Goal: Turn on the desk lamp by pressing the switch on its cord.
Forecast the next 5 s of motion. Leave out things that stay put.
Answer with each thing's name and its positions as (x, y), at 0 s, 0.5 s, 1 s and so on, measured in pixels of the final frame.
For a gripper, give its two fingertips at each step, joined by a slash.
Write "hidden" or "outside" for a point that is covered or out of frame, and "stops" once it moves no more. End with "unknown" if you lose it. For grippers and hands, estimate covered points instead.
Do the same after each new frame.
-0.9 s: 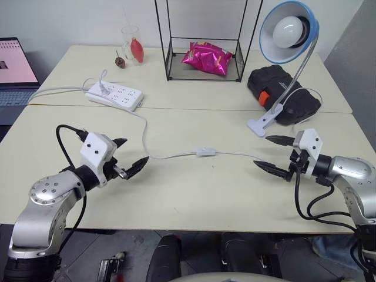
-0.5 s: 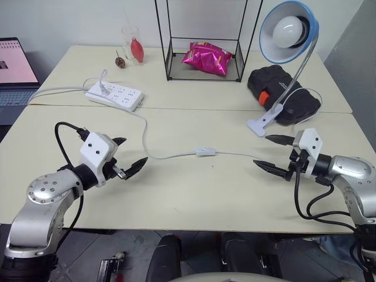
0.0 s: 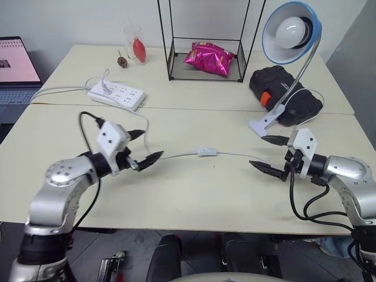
white inline cord switch: (206, 152) (206, 152) (206, 152) (209, 151) (212, 145) (214, 141) (214, 140) (215, 139) stops
left gripper: (146, 131)/(164, 151) (184, 140)/(195, 157) (198, 146)/(204, 157) (202, 147)/(206, 156) (205, 143)/(210, 151) (208, 139)/(212, 147) stops
right gripper: (261, 137)/(248, 161) (252, 147)/(239, 171) (251, 151)/(238, 176) (251, 152)/(237, 176) (238, 160)/(222, 170) (225, 151)/(214, 152) (217, 138)/(212, 136) (212, 135)/(210, 133) stops

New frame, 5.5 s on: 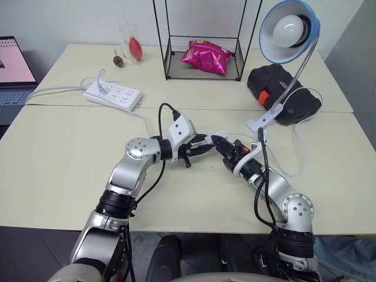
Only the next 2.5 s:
white inline cord switch: (216, 137) (216, 137) (217, 138) (214, 148) (213, 153) (213, 153)
left gripper: (210, 137)/(214, 145) (210, 137)/(214, 146) (210, 138)/(215, 146) (208, 144)/(212, 156) (198, 143)/(204, 162) (164, 130)/(177, 152)
right gripper: (213, 137)/(211, 136) (212, 143)/(210, 143) (213, 157)/(211, 157) (236, 149)/(229, 166) (254, 143)/(244, 170) (266, 138)/(257, 167)

